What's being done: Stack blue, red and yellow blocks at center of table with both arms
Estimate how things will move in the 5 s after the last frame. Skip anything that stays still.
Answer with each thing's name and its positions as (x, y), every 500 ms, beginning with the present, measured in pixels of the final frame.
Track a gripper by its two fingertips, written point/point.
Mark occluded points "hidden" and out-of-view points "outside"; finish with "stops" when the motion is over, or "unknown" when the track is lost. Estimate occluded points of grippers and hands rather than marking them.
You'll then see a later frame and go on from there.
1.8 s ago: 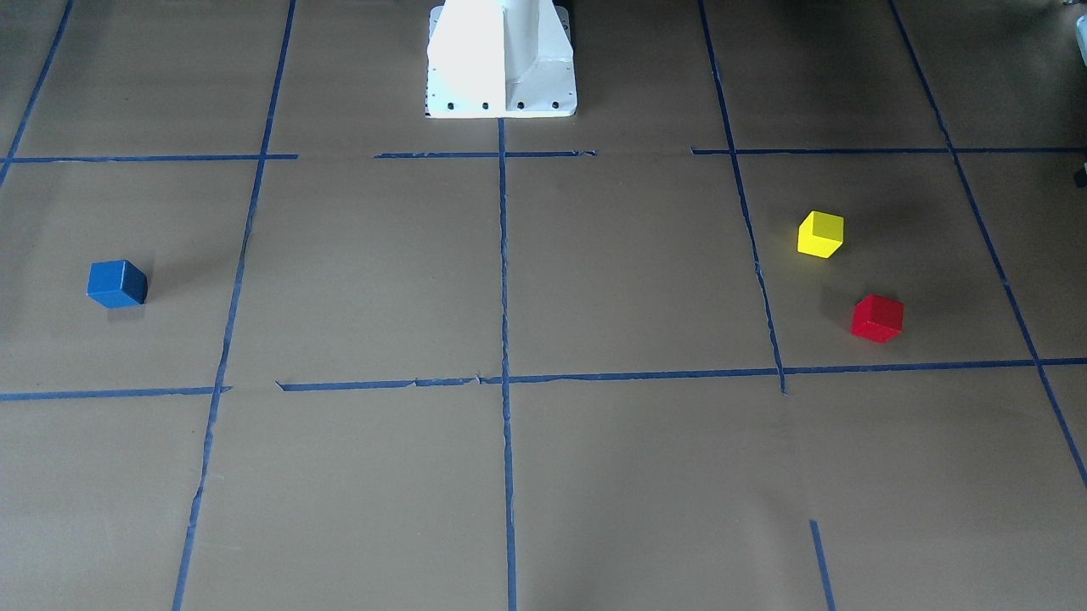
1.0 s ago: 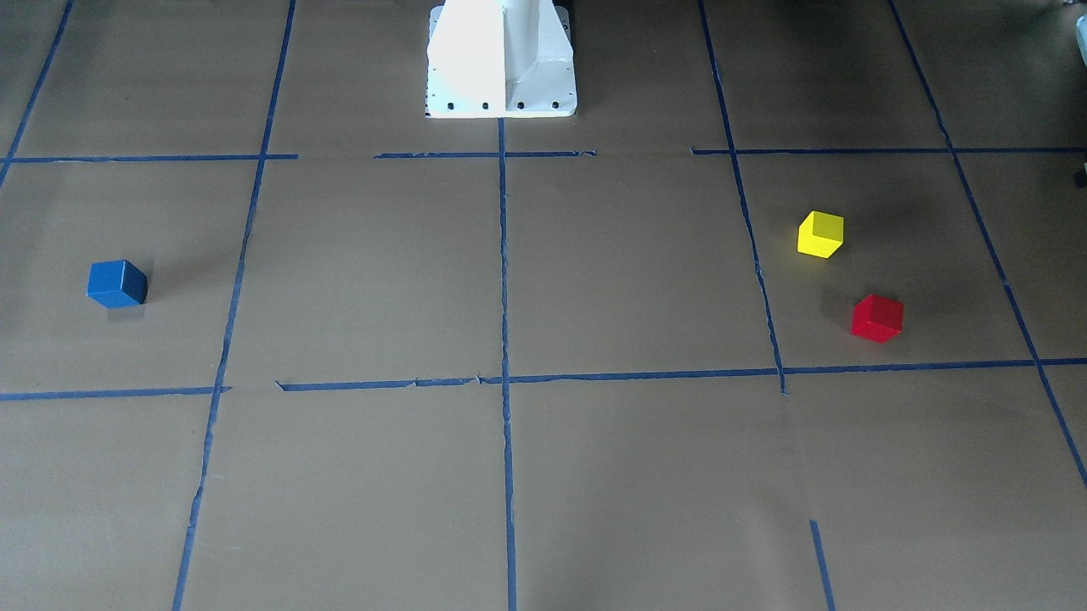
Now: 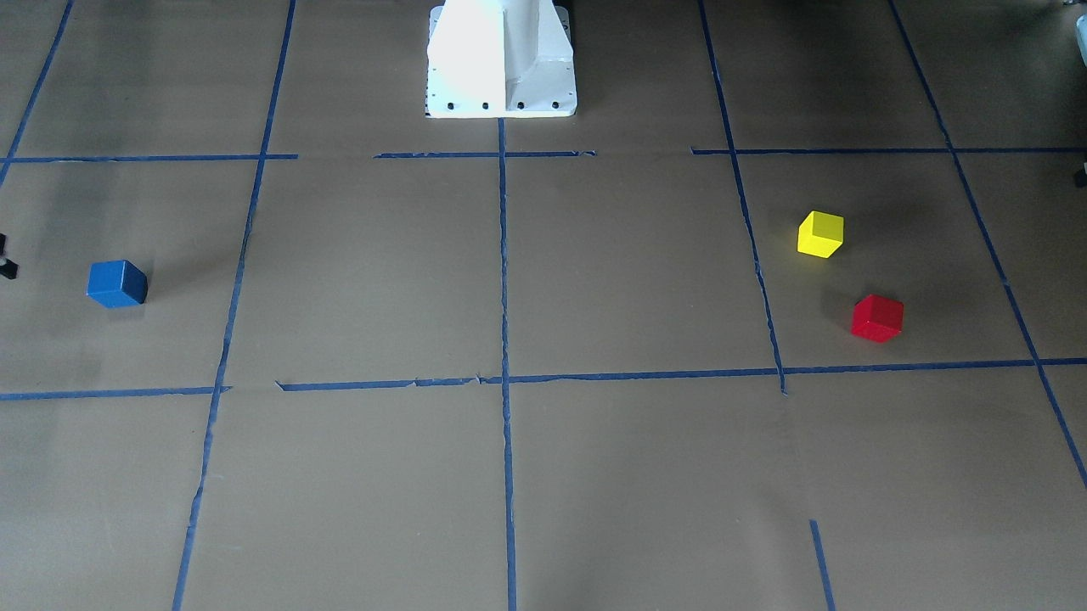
blue block: (117, 283) (117, 283) (117, 283) (117, 283) (135, 286) (190, 295) (246, 304) (323, 303) (412, 297) (502, 291) (506, 290)
robot's right gripper: (62, 274)/outside (98, 272)/(33, 288) (117, 268)/(53, 285) (130, 270)/(67, 286) (137, 278)/(78, 293) (136, 282)/(100, 292) (221, 292)/(186, 302) (400, 316)/(365, 320) (515, 298)/(481, 298) (518, 293)/(485, 292) (521, 292)/(480, 292)

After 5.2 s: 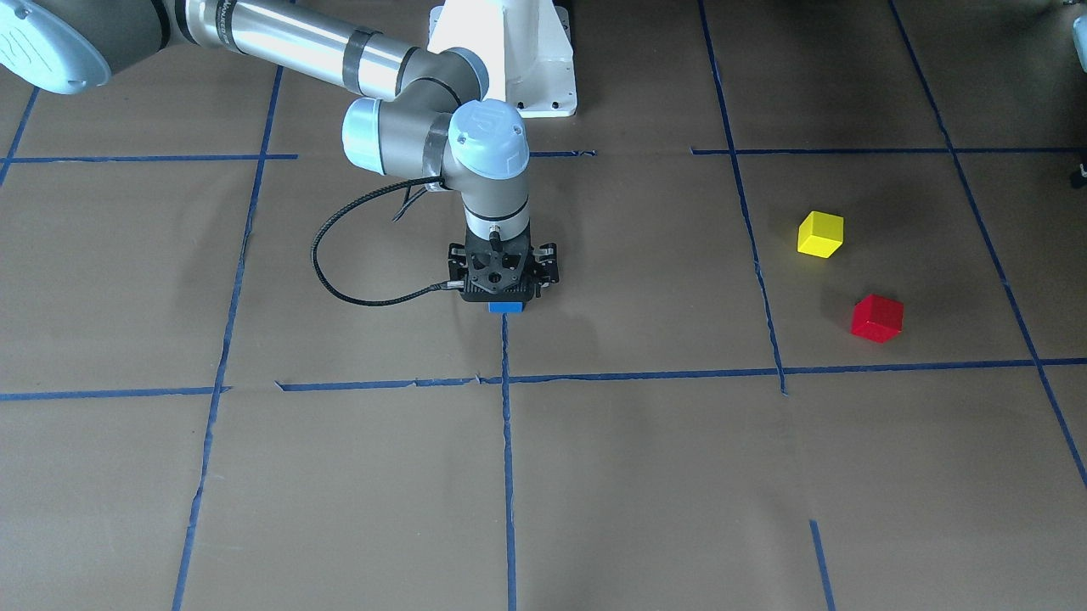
robot's left gripper: outside/(1075, 182) outside/(1075, 182) outside/(1074, 183) outside/(1070, 199) outside/(1075, 226) outside/(1020, 243) (977, 287)/(917, 265) (914, 306)/(858, 287) (901, 320)/(845, 302) (898, 330)/(843, 312) (883, 330)/(850, 319)
robot's right gripper: (526, 293)/(476, 293) (482, 323)/(418, 323) (292, 355)/(217, 363) (56, 310)/outside outside outside stops

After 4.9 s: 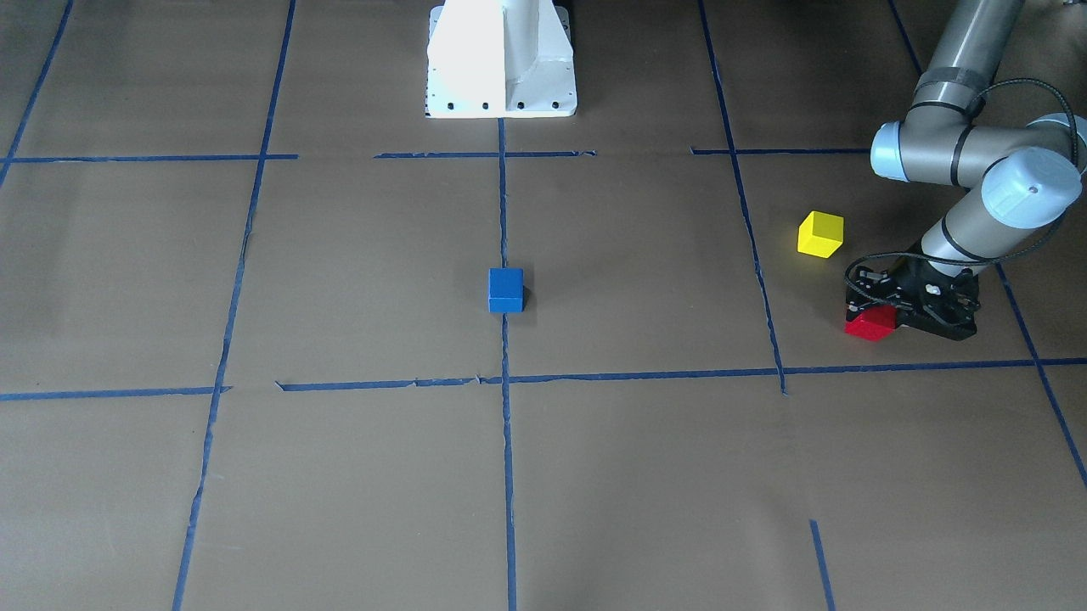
red block: (873, 317) (822, 318) (772, 319) (698, 308) (576, 272) (515, 262) (506, 263) (505, 262) (504, 263) (503, 269) (506, 273)
robot's left gripper: (886, 330)/(848, 318) (878, 330)/(845, 320) (831, 341)/(797, 332) (707, 315)/(671, 310) (574, 270)/(537, 269) (526, 272)/(490, 272) (523, 275)/(487, 275) (522, 272)/(486, 272) (520, 273)/(484, 273) (519, 280)/(483, 280) (523, 286)/(487, 286)

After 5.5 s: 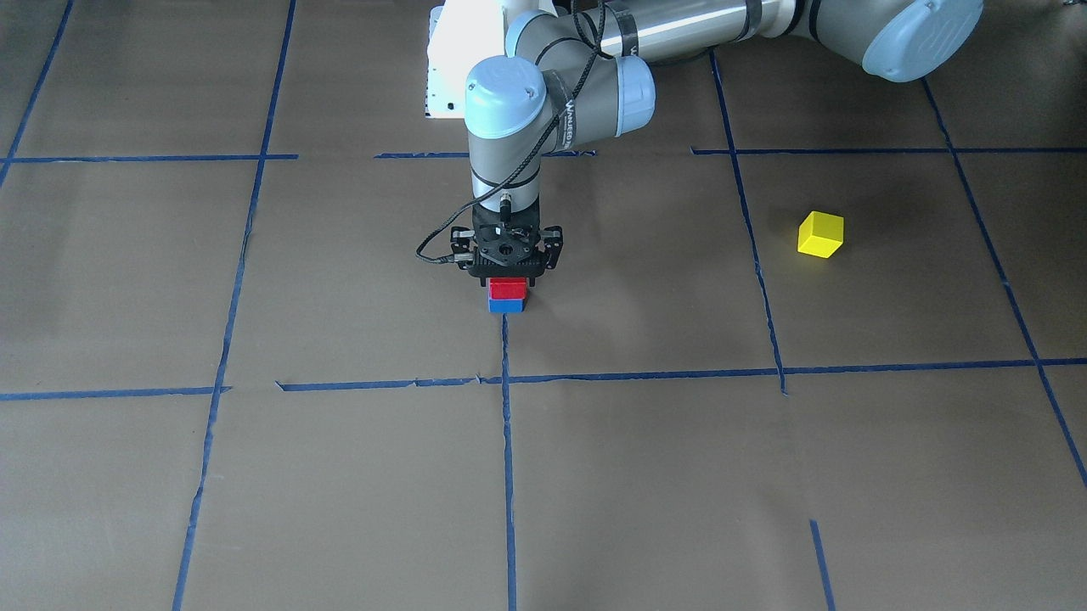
yellow block: (820, 234) (820, 234) (820, 234) (820, 234) (820, 234) (820, 234) (819, 234) (815, 233) (812, 231) (771, 221) (686, 214)
robot's left gripper: (527, 286)/(485, 286) (533, 288)/(478, 286) (601, 304)/(535, 297) (800, 281)/(736, 266) (888, 245)/(829, 232) (872, 240)/(815, 232) (851, 236)/(796, 229) (845, 242)/(791, 235) (820, 245)/(786, 241) (791, 232)/(759, 227) (695, 218)/(657, 214)

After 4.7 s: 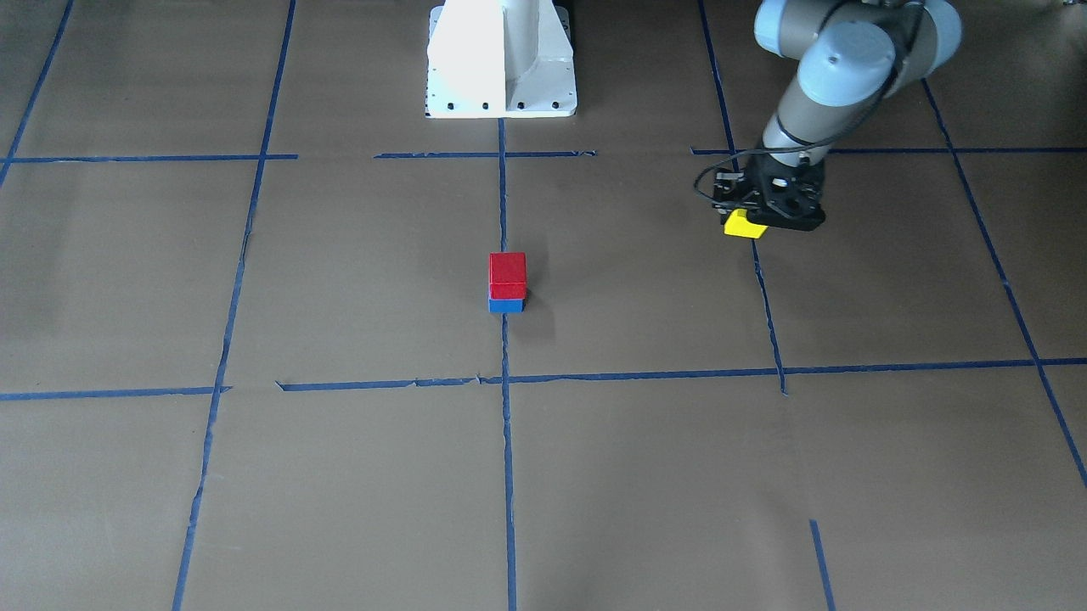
yellow block: (747, 216) (653, 220) (568, 233) (509, 245) (509, 251) (508, 257) stops
robot's left gripper: (758, 227)/(724, 223) (647, 219)/(609, 216) (531, 253)/(492, 253) (515, 269)/(476, 269) (521, 271)/(483, 271) (525, 272)/(487, 273) (525, 273)/(487, 274) (525, 273)/(487, 274) (525, 273)/(488, 274) (536, 264)/(471, 265) (574, 240)/(505, 238)

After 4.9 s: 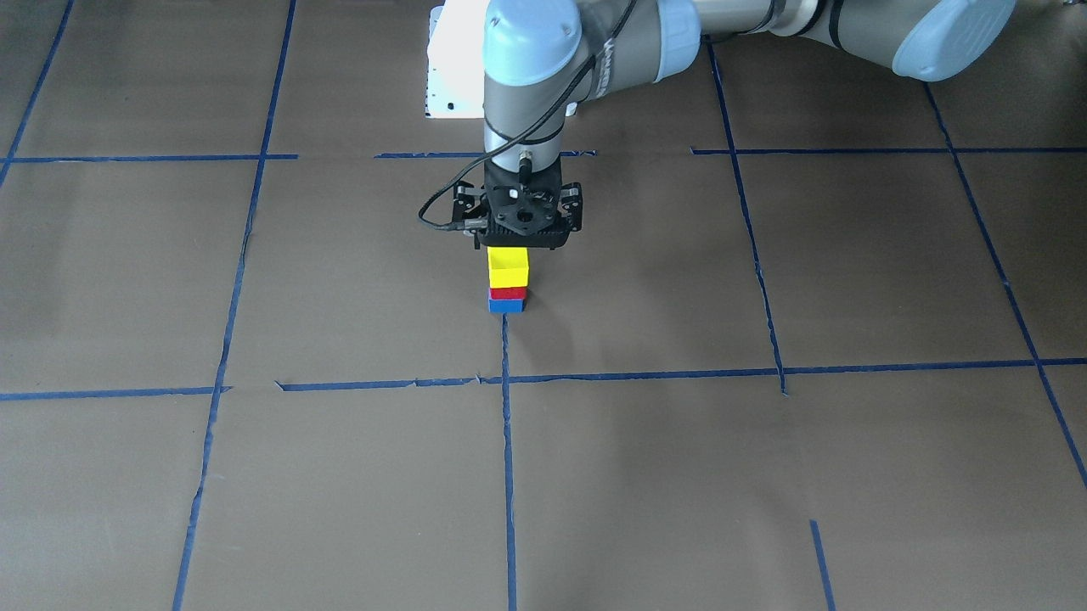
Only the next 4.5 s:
robot's left gripper: (551, 247)/(483, 246) (717, 242)/(648, 229) (979, 243)/(906, 228) outside/(1069, 203) outside outside outside outside stops

